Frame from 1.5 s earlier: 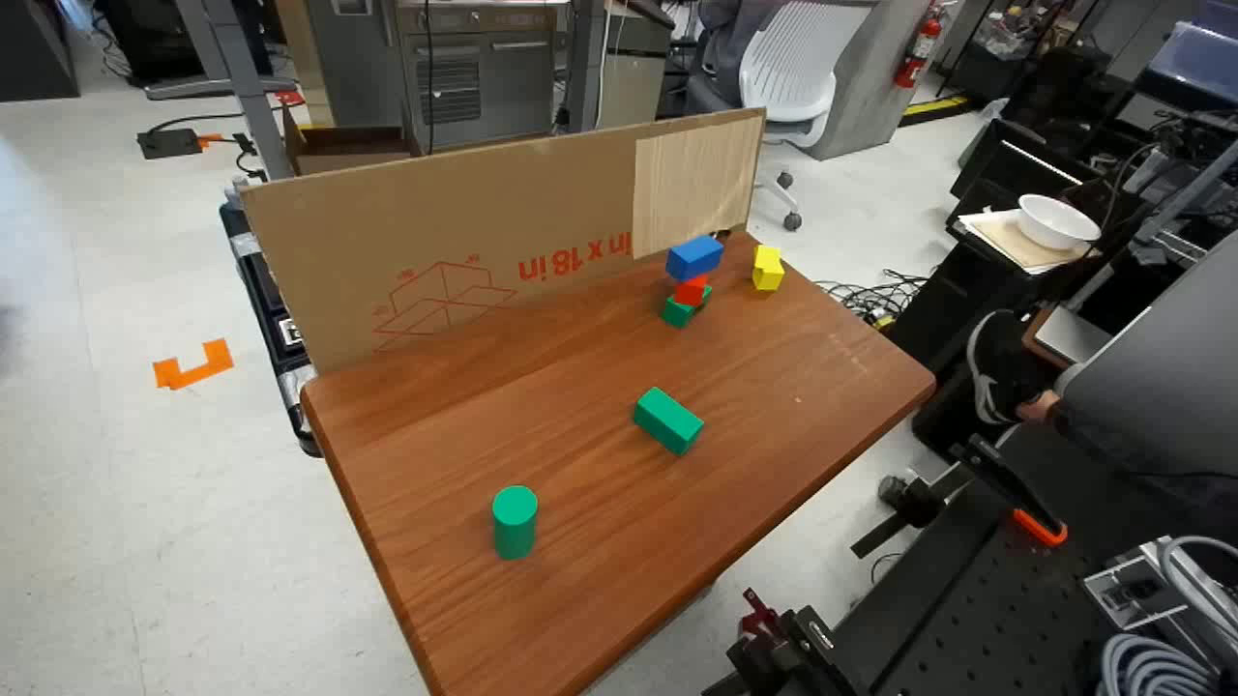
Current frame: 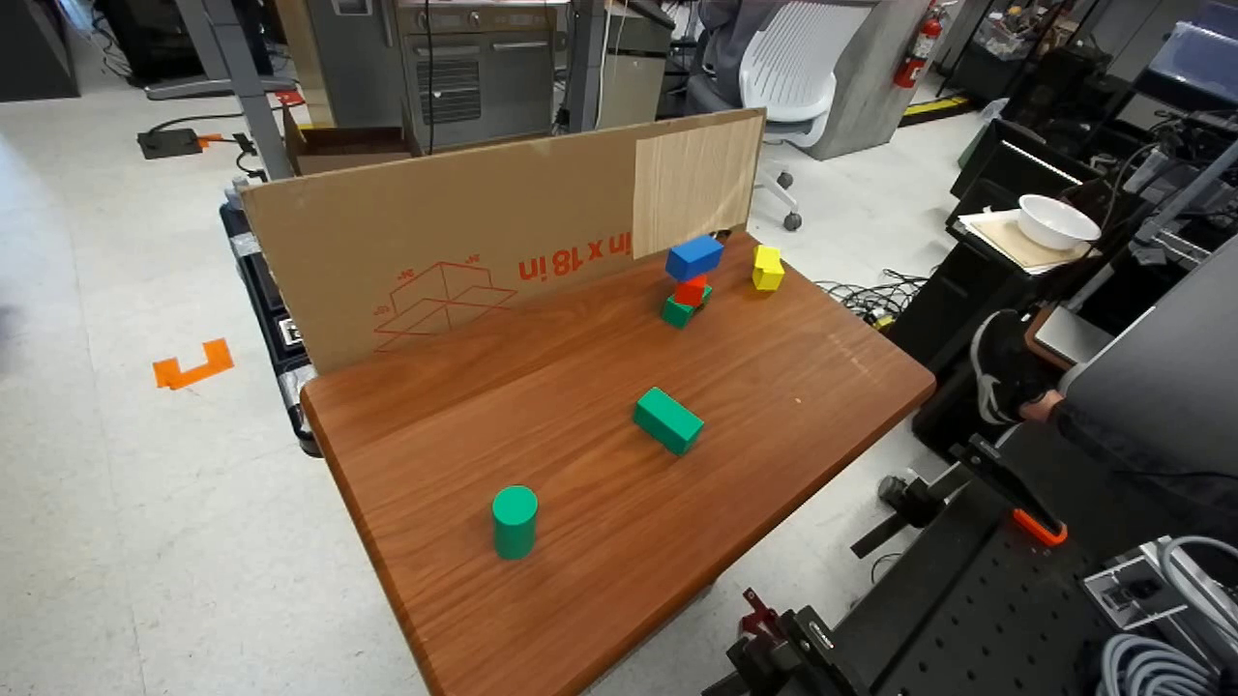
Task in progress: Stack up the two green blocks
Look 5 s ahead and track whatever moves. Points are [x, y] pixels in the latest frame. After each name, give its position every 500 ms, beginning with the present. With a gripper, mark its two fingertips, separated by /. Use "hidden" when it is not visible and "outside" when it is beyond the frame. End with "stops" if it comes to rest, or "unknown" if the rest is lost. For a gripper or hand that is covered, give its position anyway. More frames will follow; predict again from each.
green cylinder block: [515, 522] [515, 522] [515, 522] [515, 522] [515, 522] [527, 522] [587, 522] [645, 530] [640, 537] hidden hidden
green rectangular block: [667, 420] [667, 420] [667, 420] [667, 420] [667, 420] [677, 418] [722, 408] [758, 389] hidden hidden hidden
black robot gripper: outside outside outside outside outside [891, 433]/[944, 445] [821, 483]/[878, 445] [780, 526]/[831, 478] [693, 564]/[748, 568] [623, 568]/[676, 580] [600, 555]/[670, 528]

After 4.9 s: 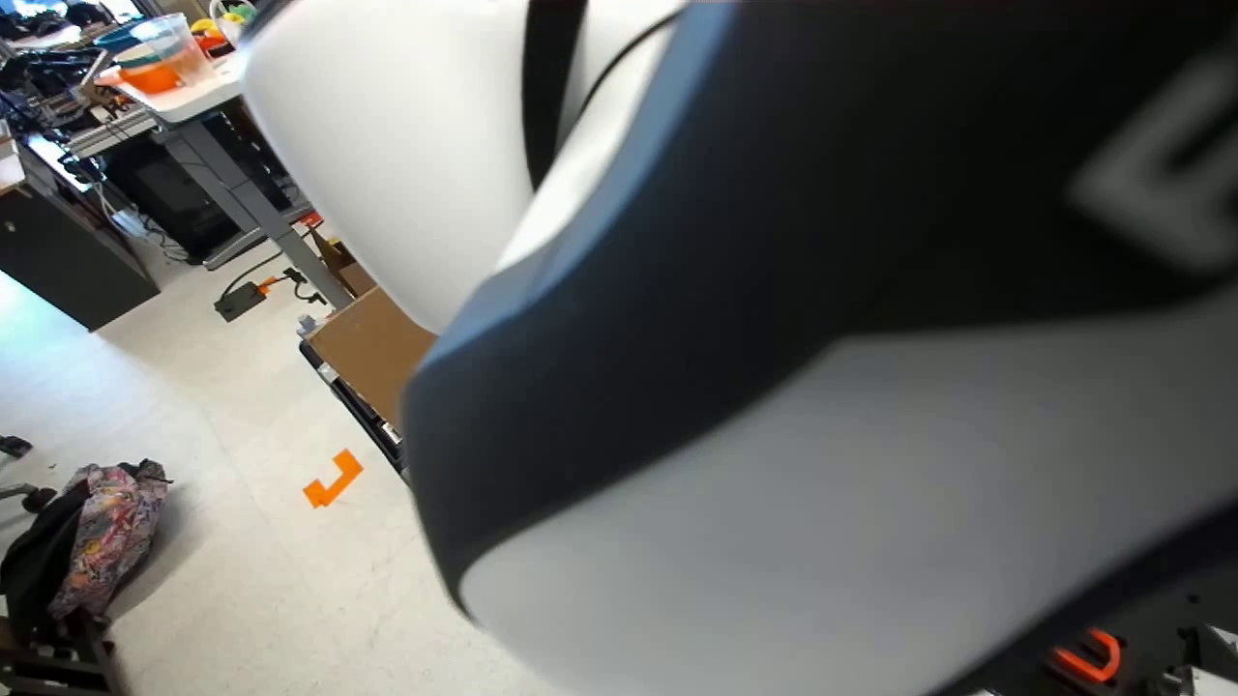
green cylinder block: hidden hidden hidden hidden hidden [731, 344] [752, 348] [771, 352] [767, 351] [760, 354] [753, 362]
black robot gripper: [600, 557]/[671, 530] [605, 544]/[664, 518] [611, 531]/[657, 507] [641, 477]/[679, 450] [689, 395]/[721, 364] [723, 353]/[753, 320] [743, 357]/[774, 325] [762, 360]/[793, 331] [757, 361]/[788, 332] [750, 365]/[782, 336] [743, 372]/[777, 343]

